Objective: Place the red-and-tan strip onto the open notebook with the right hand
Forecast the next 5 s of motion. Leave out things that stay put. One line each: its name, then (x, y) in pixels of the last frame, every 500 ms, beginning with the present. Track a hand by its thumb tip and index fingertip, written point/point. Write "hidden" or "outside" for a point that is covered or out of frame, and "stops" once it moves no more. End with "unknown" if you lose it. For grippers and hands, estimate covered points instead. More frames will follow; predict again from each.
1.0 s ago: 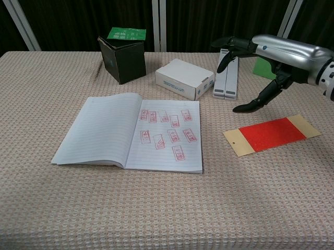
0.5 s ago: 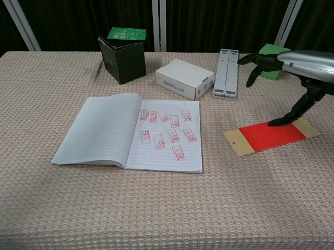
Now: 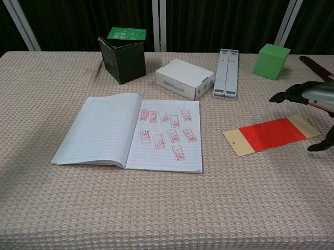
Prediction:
red-and-tan strip: (271, 134) (271, 134) (271, 133) (273, 130) (251, 111) (199, 111) (169, 121) (159, 130) (157, 132) stops
robot hand: (307, 149)/(276, 102) (286, 146)/(259, 116) (283, 145)/(262, 122) (285, 142)/(266, 120) (266, 121)/(241, 100) (216, 114)/(186, 99) (188, 119)/(153, 111) (175, 116)/(137, 111) (170, 105)/(142, 100) (197, 108)/(176, 112) (202, 112)/(186, 119)

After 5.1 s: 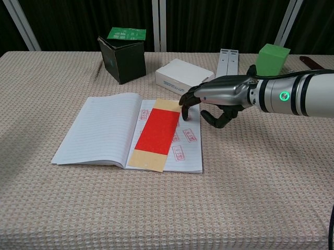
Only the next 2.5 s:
red-and-tan strip: (157, 132) (157, 132) (150, 131) stops
robot hand: (201, 112)/(185, 120) (193, 111)/(180, 121) (184, 110)/(169, 117) (182, 109)/(167, 116) (192, 91)/(173, 97) outside

